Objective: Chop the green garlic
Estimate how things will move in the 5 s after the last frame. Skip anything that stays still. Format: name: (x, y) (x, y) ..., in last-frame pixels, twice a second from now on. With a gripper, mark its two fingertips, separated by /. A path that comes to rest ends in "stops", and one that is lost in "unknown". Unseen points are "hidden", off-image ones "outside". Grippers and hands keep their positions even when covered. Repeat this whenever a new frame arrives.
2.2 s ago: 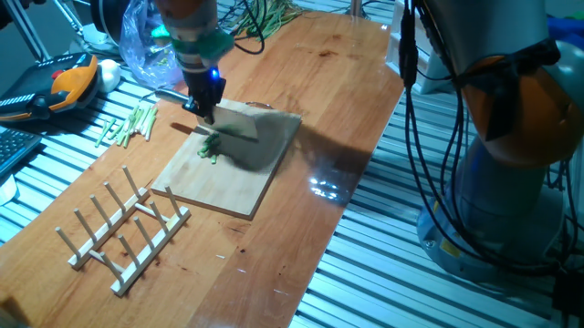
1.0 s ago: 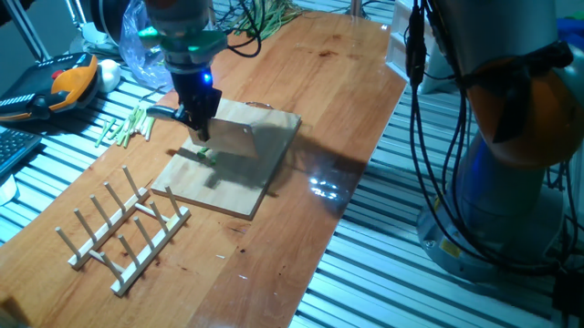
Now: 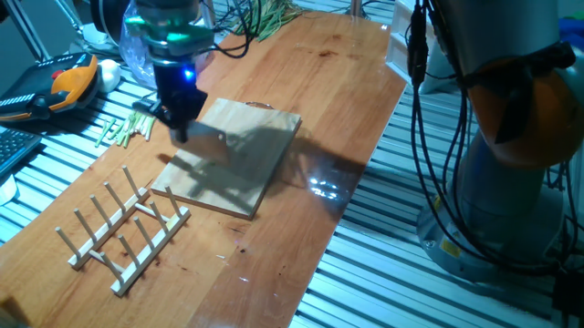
steel cleaver: (191, 136) (186, 145) (187, 142) (178, 140) (164, 144) (156, 155) (153, 161) (152, 166) (151, 169) (151, 168) (145, 172)
gripper: (183, 138)/(184, 138) (174, 149)/(175, 148) (177, 147)/(178, 146) (174, 146)/(175, 146) (152, 145)/(153, 144) (142, 153)/(143, 152) (137, 167)/(138, 166) stops

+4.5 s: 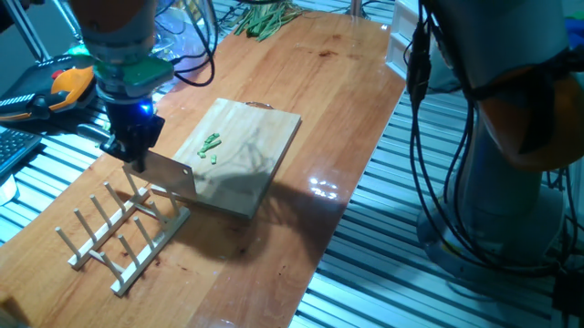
steel cleaver: (151, 168) (145, 172) (141, 176) (141, 183) (141, 190) (142, 196) (143, 198) stops
gripper: (138, 167)/(139, 166) (138, 167)/(139, 166) (122, 174)/(123, 173) (120, 185)/(121, 184) (124, 191)/(125, 190) (131, 194)/(132, 193) (129, 200)/(133, 197) (125, 202)/(133, 195) (116, 194)/(134, 178) (126, 169)/(136, 160) (137, 144)/(137, 144)

